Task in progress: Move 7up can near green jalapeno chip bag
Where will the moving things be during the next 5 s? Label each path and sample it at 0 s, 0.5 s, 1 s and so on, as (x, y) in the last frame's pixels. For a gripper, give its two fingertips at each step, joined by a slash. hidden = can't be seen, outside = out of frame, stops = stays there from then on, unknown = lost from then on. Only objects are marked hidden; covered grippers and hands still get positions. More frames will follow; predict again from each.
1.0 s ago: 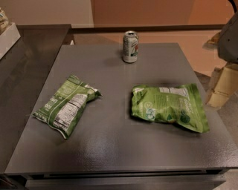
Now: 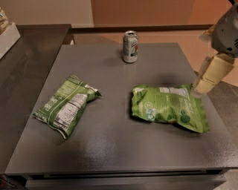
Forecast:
robot gripper: (196, 95)/(201, 39) (177, 75)/(189, 30) (161, 62)/(172, 31) (145, 53)/(153, 33) (136, 49)/(142, 34) (130, 48)/(135, 35) (125, 48)/(129, 36) (123, 49)/(127, 37) (125, 48)/(127, 41) (125, 47)/(126, 40) (122, 45)/(124, 38)

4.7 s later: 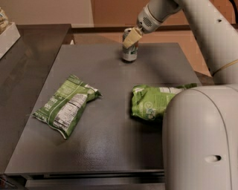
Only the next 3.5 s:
7up can: (130, 45) (126, 42) (120, 48) (112, 58) (107, 65) (104, 68) (102, 71) (103, 73)
robot gripper: (125, 46)/(126, 39) (121, 45)/(122, 38) (115, 52)/(117, 44) (108, 62)/(110, 54) (102, 69)/(105, 60) (99, 73)/(101, 64) (98, 76)/(100, 66) (99, 82)/(100, 63)

